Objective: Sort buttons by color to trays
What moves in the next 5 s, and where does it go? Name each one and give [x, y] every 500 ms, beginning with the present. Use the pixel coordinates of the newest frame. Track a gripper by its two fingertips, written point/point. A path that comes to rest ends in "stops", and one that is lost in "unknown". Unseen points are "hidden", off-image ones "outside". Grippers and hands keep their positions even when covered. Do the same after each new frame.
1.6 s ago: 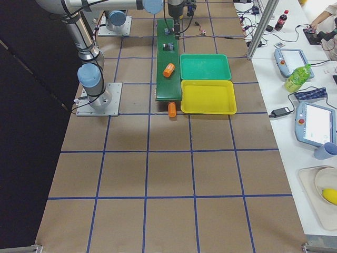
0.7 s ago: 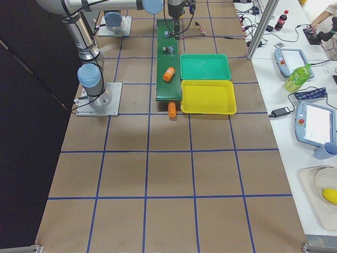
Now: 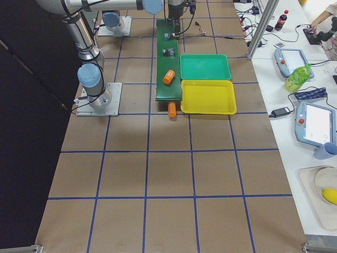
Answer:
orange cylinder with white print: [168, 76] [168, 79] [168, 81] [168, 83] [168, 85] [168, 87] [168, 89] [168, 92] [168, 97] [168, 102] [162, 114]
green push button: [168, 52] [168, 54] [168, 56] [168, 58] [168, 59] [168, 61] [168, 63] [169, 65] [169, 66] [169, 68] [182, 65]
robot's left gripper: [171, 20]/[170, 23] [171, 17]/[169, 22] [177, 5]/[176, 10] [180, 5]/[177, 9] [180, 9]/[175, 13] [180, 12]/[175, 16] [181, 13]/[176, 16] [181, 11]/[176, 15] [182, 12]/[177, 16] [181, 14]/[179, 15] [181, 10]/[180, 11]
robot's right gripper: [177, 29]/[178, 39] [177, 31]/[178, 42] [173, 46]/[174, 56] [167, 59]/[168, 69] [166, 62]/[167, 72] [169, 60]/[169, 70] [169, 60]/[170, 70] [169, 60]/[170, 70] [169, 62]/[169, 72] [169, 67]/[169, 72] [180, 63]/[180, 66]

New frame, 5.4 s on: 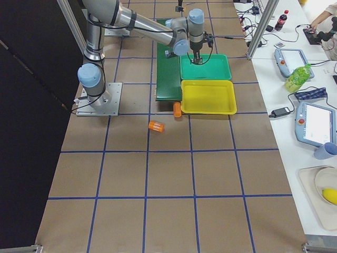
orange cylinder with white print: [156, 126] [152, 135] [148, 142] stops
green push button: [196, 61] [201, 65] [205, 69] stops
yellow push button: [171, 54] [171, 55] [171, 57] [171, 58] [171, 60] [172, 62] [172, 64] [179, 65] [188, 68] [193, 77] [198, 86]
robot's left gripper: [180, 9]/[179, 11] [172, 14]/[173, 16] [167, 17]/[167, 20] [170, 10]/[171, 15] outside outside outside outside stops
robot's right gripper: [196, 60]/[196, 64] [199, 57]/[201, 65] [190, 51]/[192, 61] [174, 56]/[175, 65] [170, 57]/[171, 67] [168, 57]/[170, 67] [168, 62]/[169, 70] [170, 65]/[171, 69] [190, 68]/[191, 73] [200, 80]/[201, 86] [197, 72]/[199, 83]

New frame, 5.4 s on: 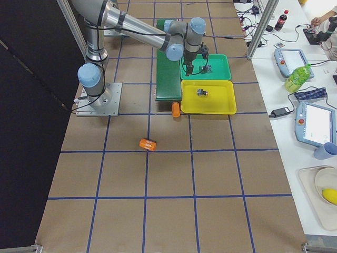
green push button: hidden hidden [173, 56] [173, 58] [174, 61] [183, 61] [194, 60] [195, 62] [193, 66] stops
robot's right gripper: [184, 65]/[186, 75] [165, 64]/[169, 74] [163, 58]/[169, 67] [167, 58]/[174, 66] [172, 59]/[177, 66] [175, 60]/[178, 64] [191, 58]/[194, 62] [198, 60]/[202, 65] [189, 58]/[196, 66] [173, 60]/[177, 70] [168, 61]/[169, 71]

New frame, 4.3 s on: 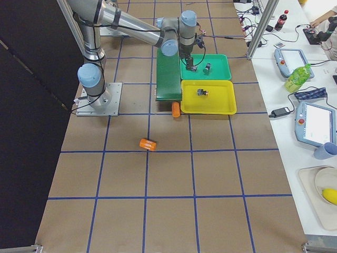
yellow push button: hidden hidden [170, 54] [170, 56] [171, 57] [172, 58] [178, 61] [195, 72] [202, 81] [200, 85] [200, 85]
robot's right gripper: [182, 59]/[187, 69] [169, 61]/[171, 72] [168, 58]/[168, 68] [166, 53]/[166, 63] [166, 55]/[166, 64] [167, 58]/[167, 65] [177, 58]/[177, 62] [196, 67]/[196, 72] [201, 76]/[201, 84] [193, 49]/[193, 61] [179, 26]/[182, 37]

